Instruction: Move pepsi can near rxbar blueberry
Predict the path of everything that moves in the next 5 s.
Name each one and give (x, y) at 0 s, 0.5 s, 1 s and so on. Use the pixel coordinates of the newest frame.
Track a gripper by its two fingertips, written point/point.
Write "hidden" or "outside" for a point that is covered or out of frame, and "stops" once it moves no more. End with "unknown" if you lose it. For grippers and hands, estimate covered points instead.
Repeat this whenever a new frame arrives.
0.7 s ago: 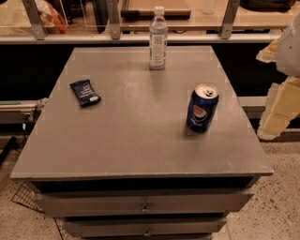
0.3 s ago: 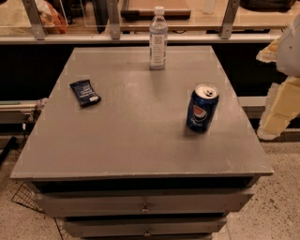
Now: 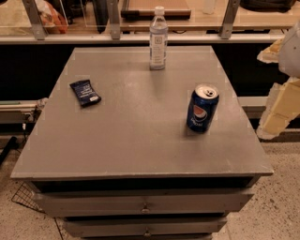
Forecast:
blue Pepsi can: (202, 108) (202, 108) (202, 108) (202, 108) (202, 108) (201, 107) (198, 104) (197, 97) (191, 96) (177, 93) (156, 86)
robot gripper with yellow fingers: (261, 135)/(259, 58) (254, 129)/(261, 64) (240, 127)/(251, 71) (223, 127)/(236, 79) (204, 126)/(217, 84) (188, 122)/(199, 85) (177, 110)/(187, 82) (176, 101)/(186, 74) (170, 101)/(181, 74) (157, 98)/(169, 72) (136, 90)/(149, 66)

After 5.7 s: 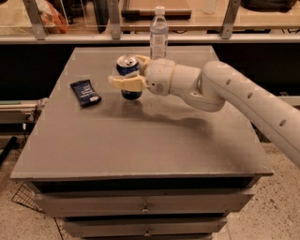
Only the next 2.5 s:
blue Pepsi can: (129, 77) (122, 81) (117, 82) (113, 82) (110, 82) (110, 82)
robot gripper with yellow fingers: (110, 80)/(123, 58) (102, 82)/(115, 61) (97, 83)/(110, 63) (93, 84)/(106, 64) (91, 93)/(112, 61) (92, 100)/(120, 57)

